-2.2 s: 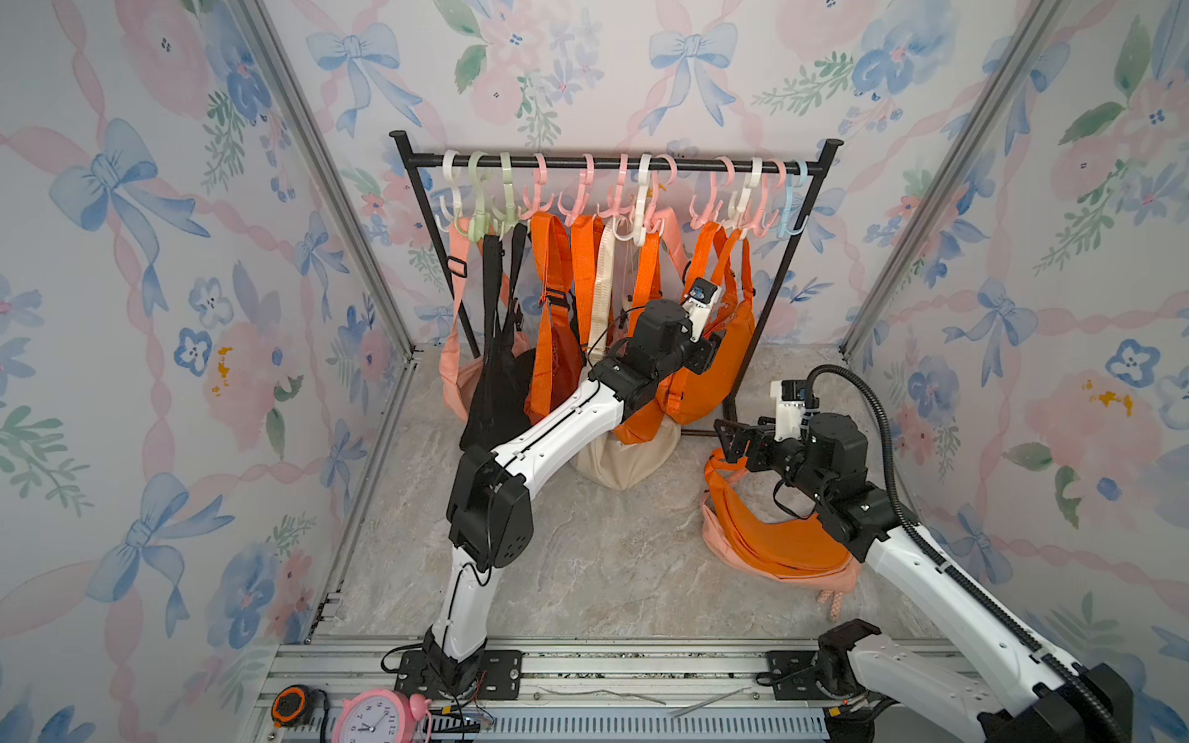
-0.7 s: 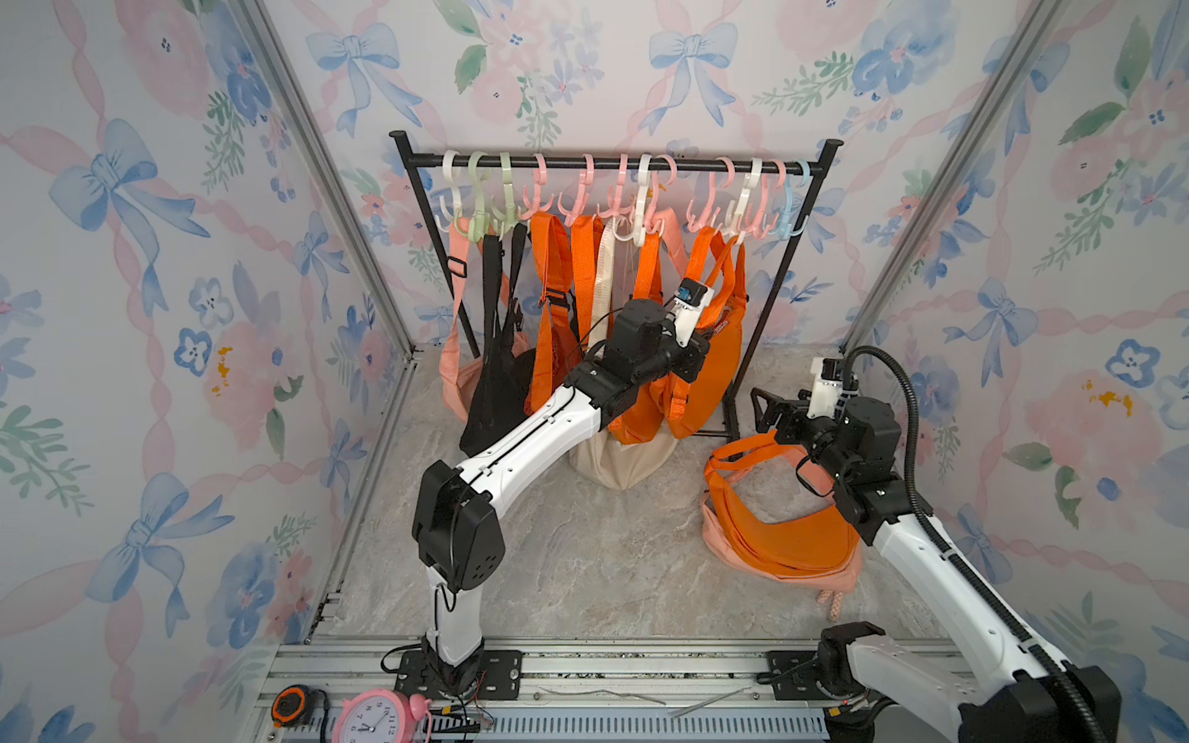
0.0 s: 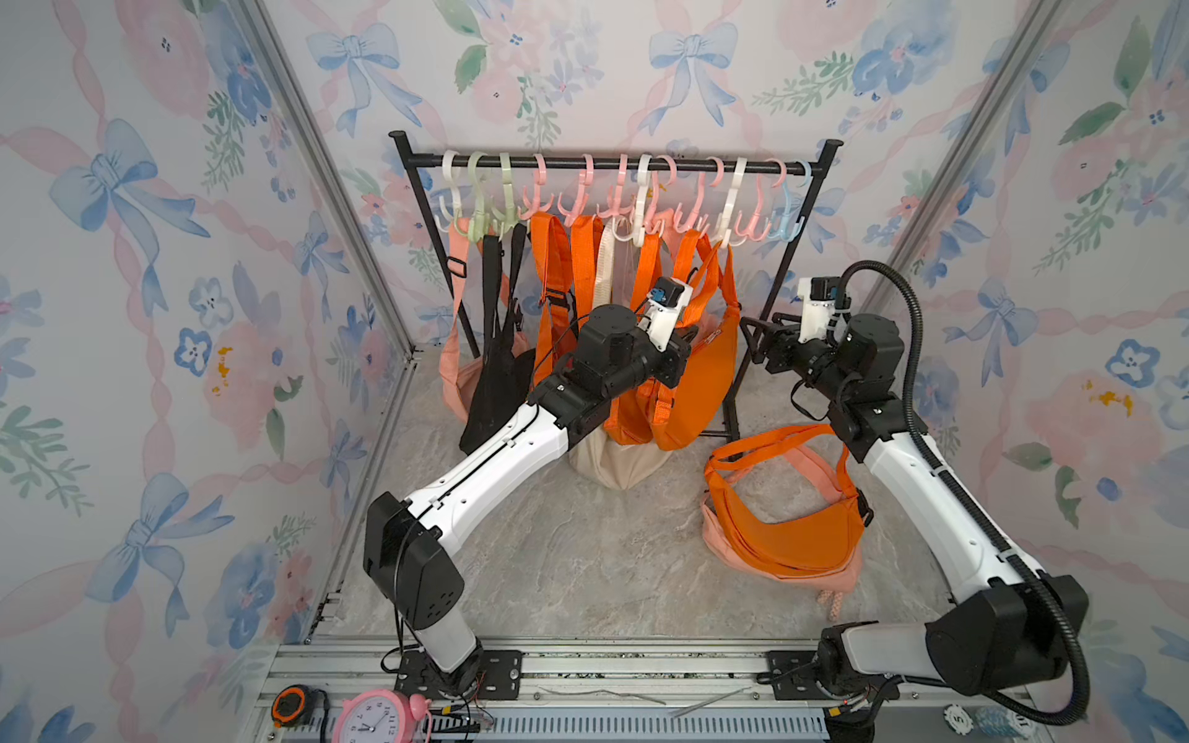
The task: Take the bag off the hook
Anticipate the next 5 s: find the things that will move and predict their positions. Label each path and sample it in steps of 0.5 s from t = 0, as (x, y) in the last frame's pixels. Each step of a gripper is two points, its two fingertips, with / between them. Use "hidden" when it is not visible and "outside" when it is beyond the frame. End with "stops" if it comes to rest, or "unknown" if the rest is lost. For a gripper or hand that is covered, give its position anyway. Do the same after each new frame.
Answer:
orange crescent bag: (699, 360) (693, 357) (693, 357) (694, 353) (699, 339) (713, 342) (738, 371) (791, 426) (827, 486) (834, 514) (803, 516)
left gripper: (686, 327)/(695, 332) (681, 321)/(689, 327) (680, 321)/(687, 327) (681, 318)/(689, 324) (688, 304)/(696, 309) (696, 295)/(703, 300) (721, 301)/(728, 306) (745, 347)/(751, 354) (796, 413)/(802, 421) (822, 455)/(827, 463) (804, 438)/(809, 445)
right gripper: (739, 319)/(764, 318) (724, 289)/(749, 282) (713, 277)/(732, 269) (710, 273)/(717, 271) (719, 266)/(724, 262) (751, 267)/(757, 263) (808, 301)/(816, 297) (880, 362)/(888, 358) (934, 434)/(941, 431) (940, 475)/(948, 472) (890, 474)/(897, 472)

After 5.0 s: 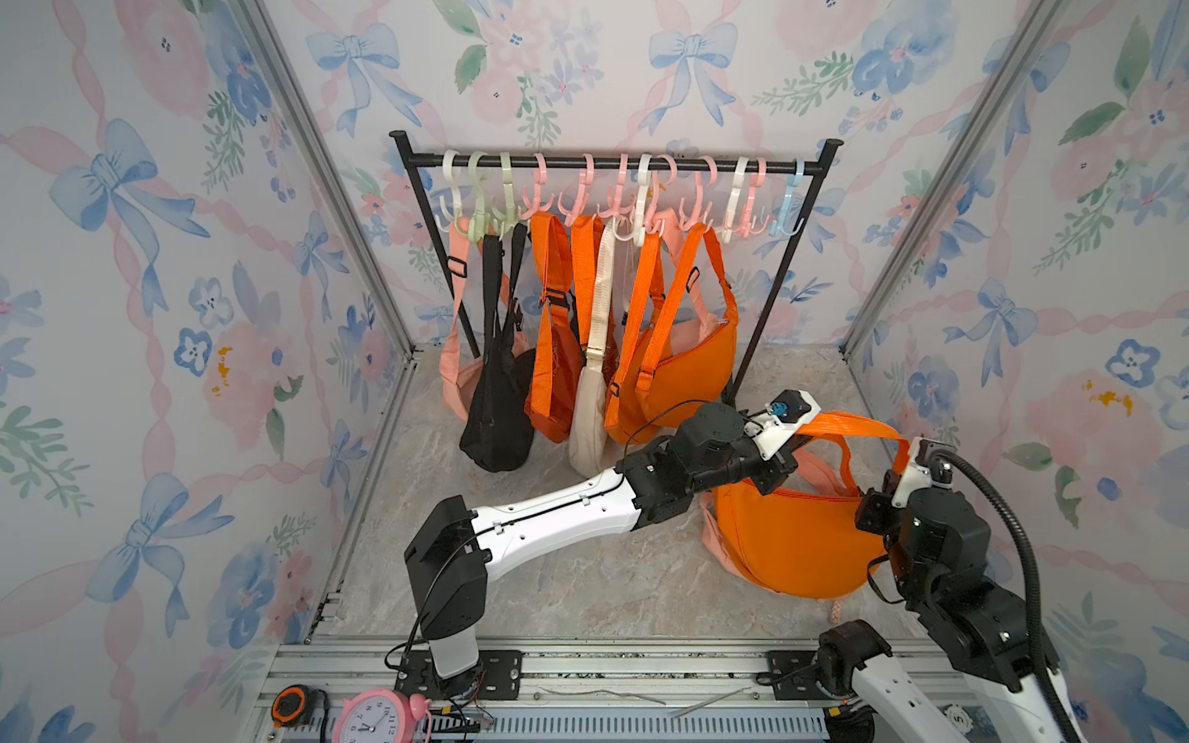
left gripper: (803, 437)/(808, 444) (781, 420)/(787, 426) (781, 422)/(787, 428) (782, 425)/(789, 432) (777, 422)/(790, 436) (763, 408)/(783, 422) (731, 371)/(754, 381) (686, 341)/(709, 346) (673, 328)/(695, 330) (664, 326)/(682, 328) (673, 317)/(687, 321)
right gripper: (886, 474)/(894, 472) (866, 450)/(874, 448) (863, 449)/(870, 447) (860, 452)/(868, 450) (848, 457)/(863, 451) (824, 438)/(844, 432) (783, 396)/(804, 402) (756, 375)/(777, 384) (740, 375)/(762, 380) stops

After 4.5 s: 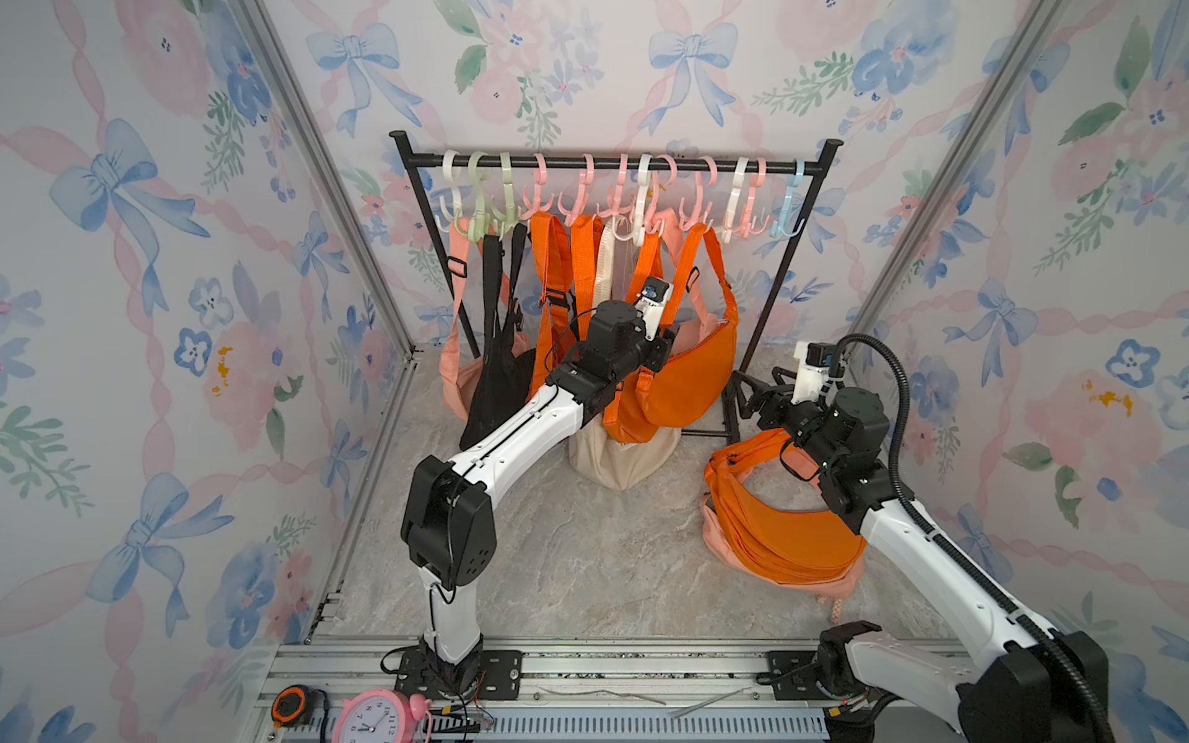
orange crescent bag with black buckles: (686, 345) (689, 347) (692, 349) (692, 352) (670, 360) (669, 357) (671, 355) (675, 350) (687, 337) (701, 340) (723, 373)
left gripper: (663, 327)/(682, 329) (672, 318)/(687, 321) (681, 309)/(692, 314) (687, 302)/(694, 307) (666, 308)/(674, 312) (668, 310)/(675, 315) (672, 310)/(680, 316) (676, 306)/(683, 311) (688, 279)/(696, 285) (694, 289)/(701, 295) (699, 311)/(707, 317)
right gripper: (734, 373)/(758, 379) (736, 367)/(761, 372) (739, 361)/(763, 365) (740, 352)/(765, 355) (721, 305)/(748, 304) (697, 269)/(723, 263) (689, 259)/(705, 253) (695, 261)/(703, 257) (703, 257)/(708, 254) (732, 259)/(738, 256) (785, 276)/(793, 273)

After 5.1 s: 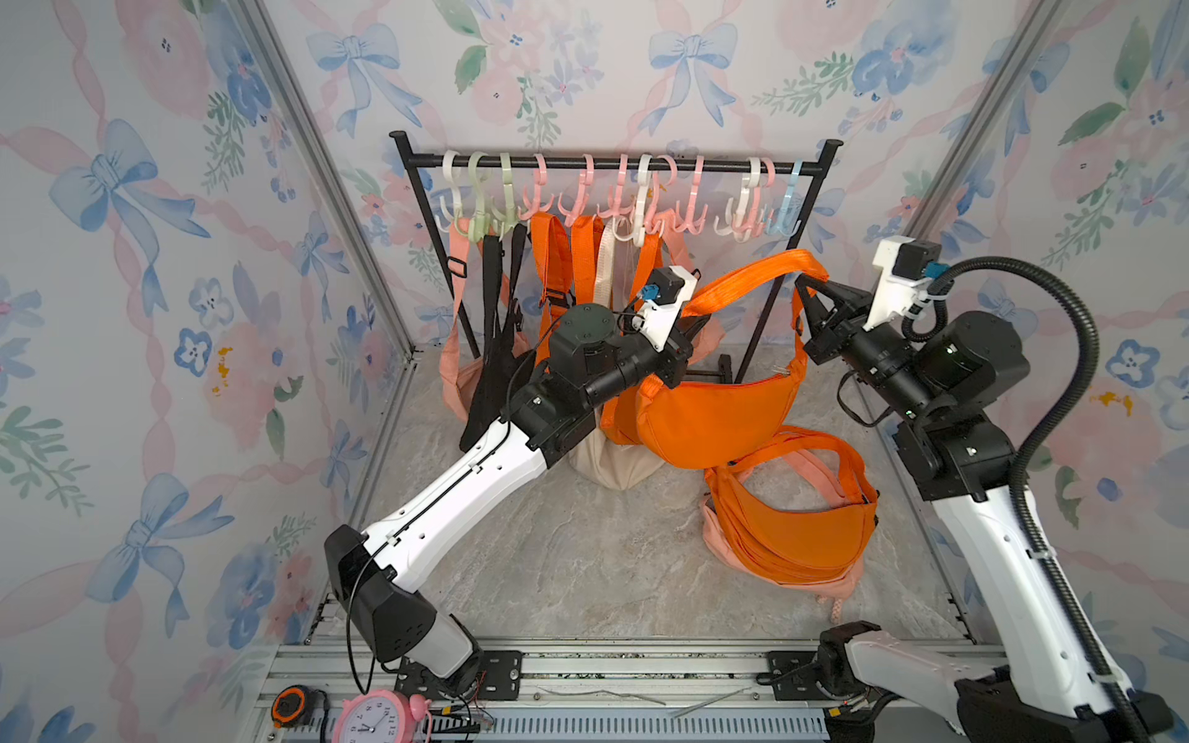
orange crescent bag with black buckles: (728, 381) (778, 435) (829, 489) (879, 542) (857, 536) (835, 530) (814, 524) stops
left gripper: (700, 316)/(708, 321) (744, 370)/(751, 375) (788, 424)/(795, 429) (832, 477)/(838, 483) (816, 453)/(822, 459) (800, 429)/(806, 435) (784, 405)/(790, 411) (775, 415)/(780, 420) (770, 428)/(777, 434) (764, 432)/(777, 444) (743, 410)/(761, 422)
right gripper: (797, 280)/(804, 277) (872, 353)/(881, 350) (947, 425)/(958, 423) (1022, 498)/(1035, 496) (971, 469)/(982, 467) (920, 440)/(930, 439) (869, 411)/(877, 411) (845, 421)/(852, 420) (826, 433)/(836, 429) (813, 437)/(828, 426) (794, 423)/(813, 415)

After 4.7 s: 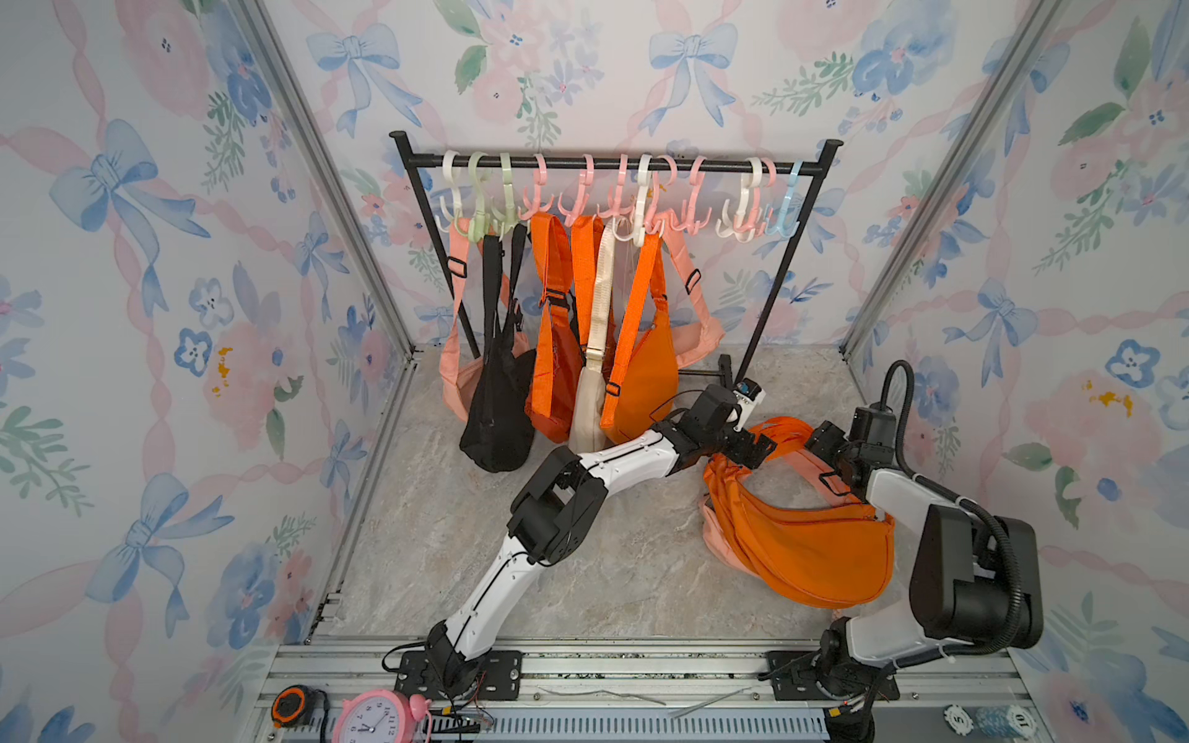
left gripper: (760, 431)/(777, 446) (732, 396)/(750, 407) (704, 362)/(724, 368) (676, 350)/(695, 354) (648, 345)/(666, 346) (629, 336)/(645, 337) (624, 323)/(634, 325) (610, 300)/(617, 304) (591, 296)/(599, 300) stops
right gripper: (808, 437)/(827, 422) (785, 415)/(804, 410) (763, 393)/(781, 398) (741, 382)/(760, 388) (719, 374)/(740, 378) (703, 362)/(726, 363) (683, 338)/(709, 337) (655, 307)/(681, 300) (639, 294)/(662, 286) (637, 288)/(651, 283) (645, 287)/(650, 283)

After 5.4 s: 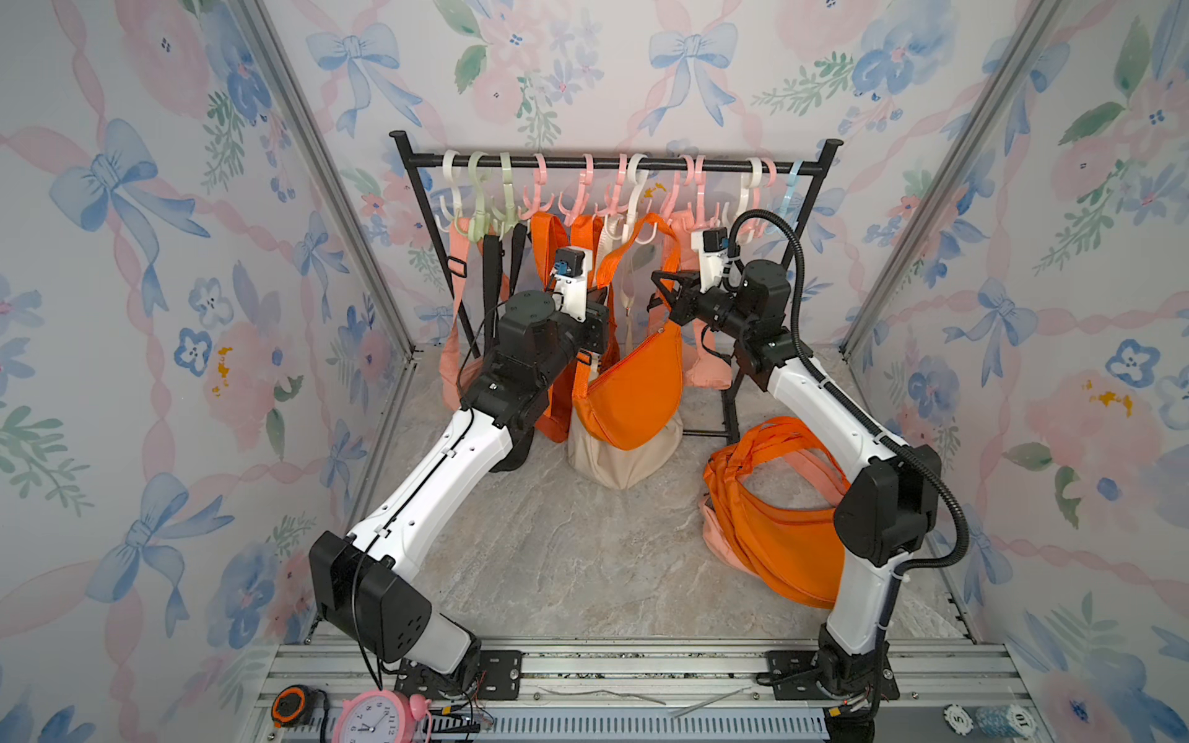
orange zippered sling bag: (630, 357) (634, 344) (648, 335) (668, 361) (731, 393) (803, 441) (867, 491) (834, 514) (808, 521) stops
left gripper: (598, 290)/(606, 293) (612, 282)/(620, 285) (630, 277)/(638, 280) (657, 279)/(666, 283) (716, 302)/(724, 307) (785, 339)/(792, 345) (845, 396)/(851, 403) (812, 409)/(817, 415) (777, 413)/(783, 418) (764, 422)/(771, 429) (759, 431)/(773, 441)
right gripper: (652, 277)/(658, 273) (658, 269)/(663, 265) (671, 269)/(677, 265) (716, 292)/(722, 288) (794, 329)/(802, 325) (893, 376)/(902, 373) (965, 422)/(974, 418) (910, 430)/(920, 427) (861, 430)/(869, 428) (843, 442)/(852, 438) (828, 446)/(845, 435)

